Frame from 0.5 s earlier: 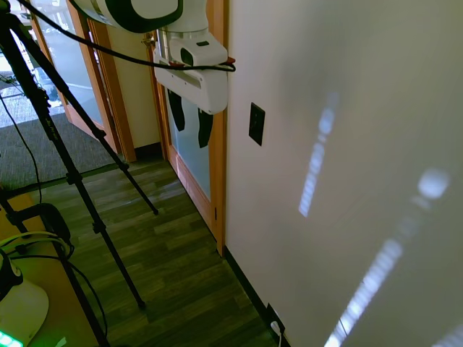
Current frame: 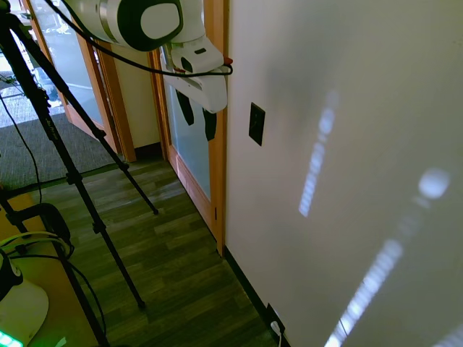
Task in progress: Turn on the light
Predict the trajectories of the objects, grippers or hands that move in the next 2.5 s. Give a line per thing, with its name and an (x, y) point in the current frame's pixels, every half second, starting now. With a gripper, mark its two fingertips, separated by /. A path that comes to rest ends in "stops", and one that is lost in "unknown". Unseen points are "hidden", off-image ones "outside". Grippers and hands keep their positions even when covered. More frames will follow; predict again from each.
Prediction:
robot gripper: (191, 125)/(210, 140) (228, 119)/(242, 134) (237, 122)/(251, 137) (245, 125)/(258, 139) (248, 129)/(259, 141) (250, 129)/(260, 142)

